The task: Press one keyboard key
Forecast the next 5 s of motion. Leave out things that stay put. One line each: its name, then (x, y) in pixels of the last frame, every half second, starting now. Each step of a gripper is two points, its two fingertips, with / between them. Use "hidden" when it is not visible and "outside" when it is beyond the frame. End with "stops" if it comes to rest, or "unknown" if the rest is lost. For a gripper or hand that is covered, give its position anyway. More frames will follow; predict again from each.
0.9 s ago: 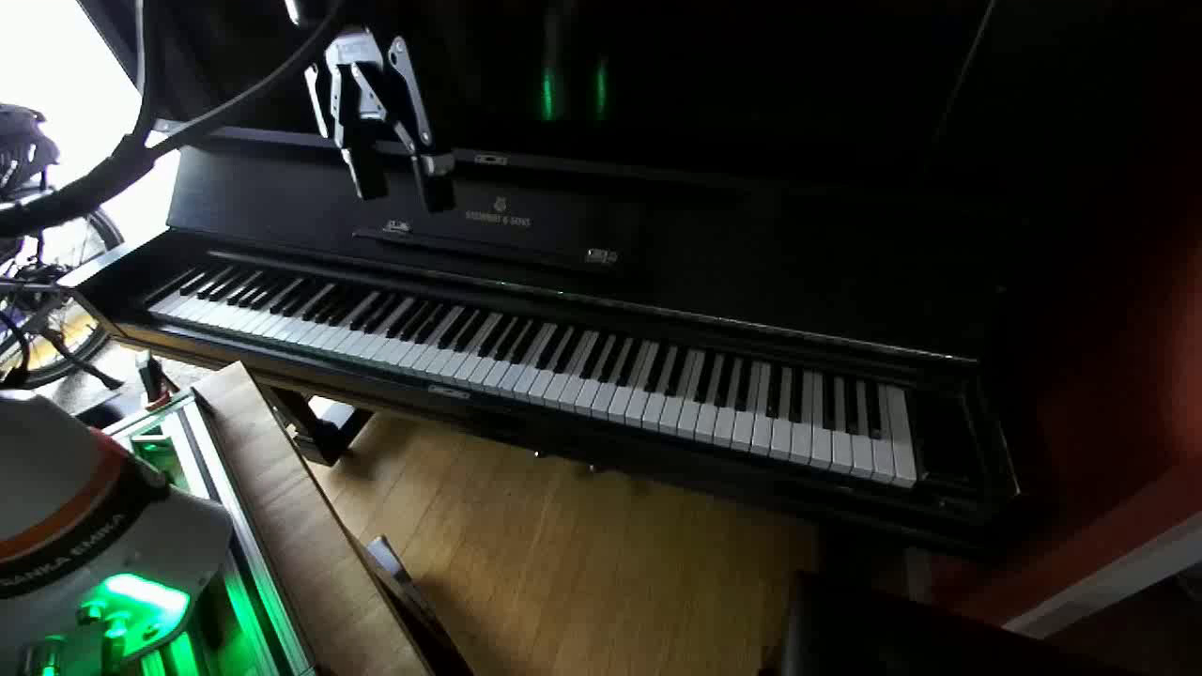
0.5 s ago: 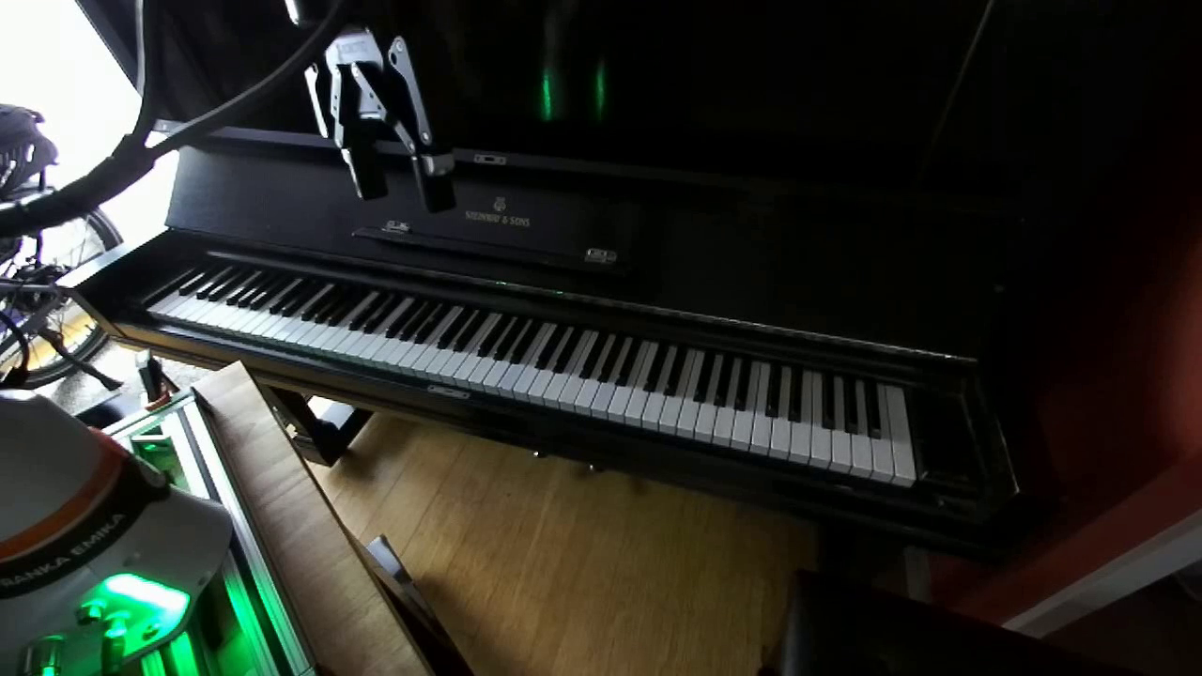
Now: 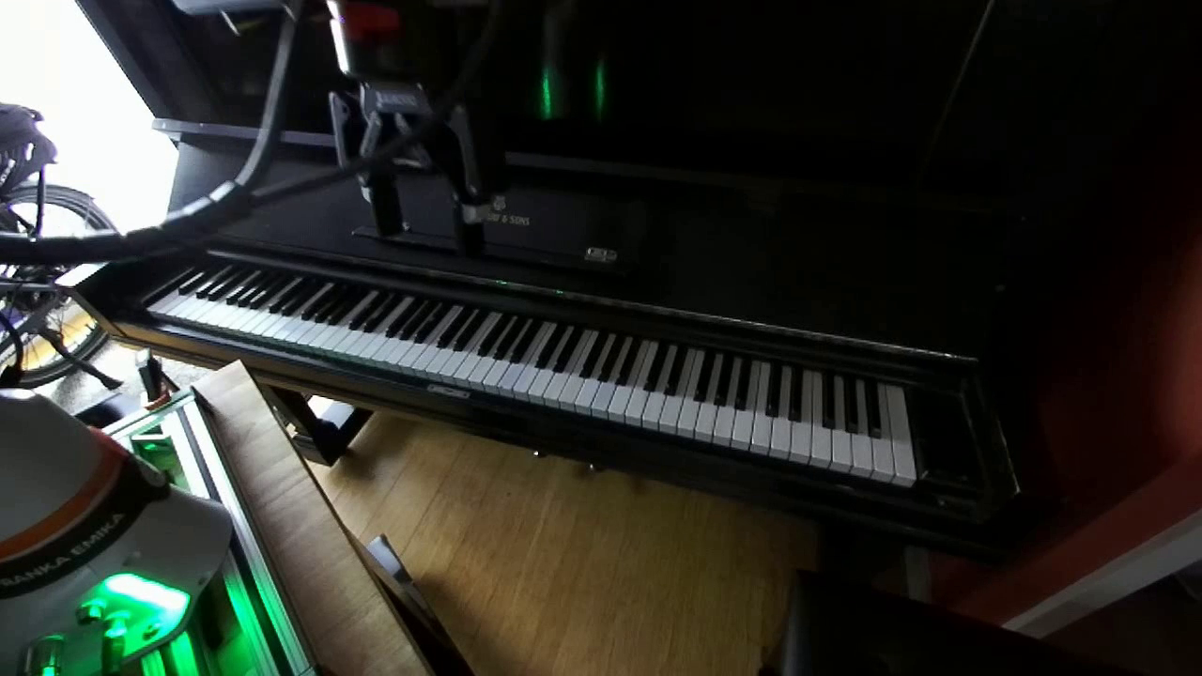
gripper: (472, 255)/(397, 238) (572, 377)/(473, 355) (633, 432)/(526, 419) (643, 424)/(537, 415) (742, 416)/(648, 428) (733, 428)/(649, 429) (732, 424)/(649, 424) (722, 423)/(659, 418) (713, 428)/(695, 427) (711, 420)/(711, 420) (712, 420)/(711, 420)

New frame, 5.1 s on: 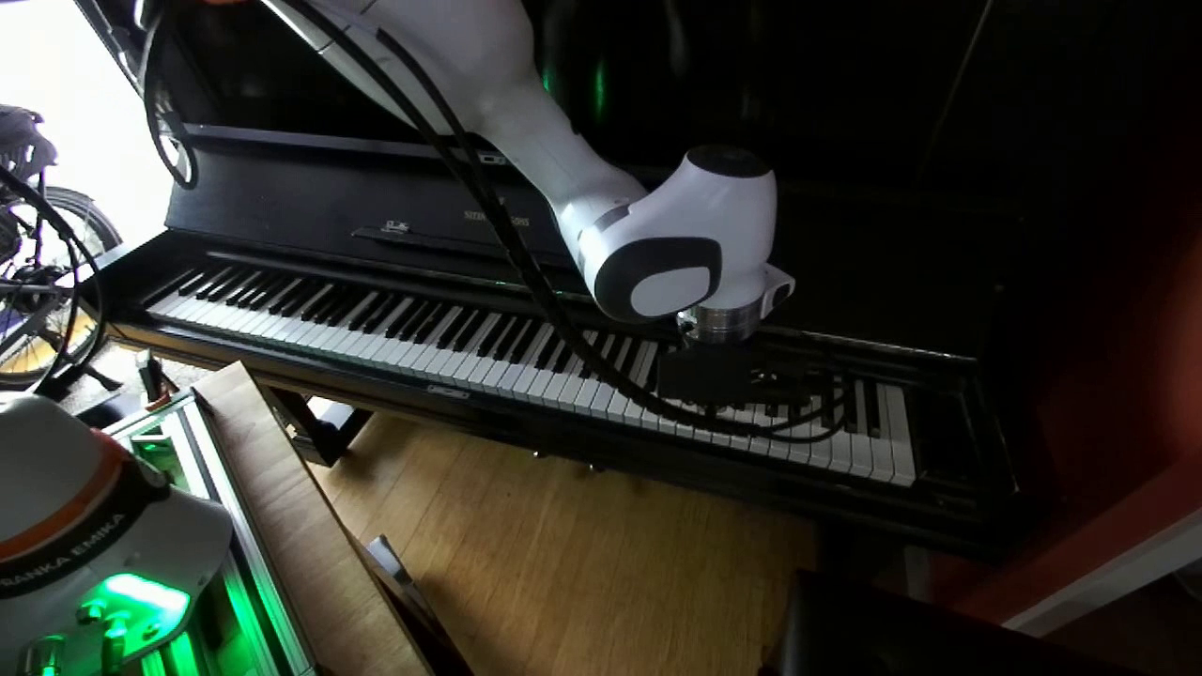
gripper: (712, 421)/(711, 421) (711, 422)/(711, 422) (710, 420)/(709, 420) (708, 418)/(707, 417) (708, 418)/(707, 418) (712, 406)/(711, 406) (725, 378)/(712, 378) (741, 358)/(688, 360) (735, 311)/(664, 316) (735, 270)/(656, 274) (729, 238)/(644, 245)

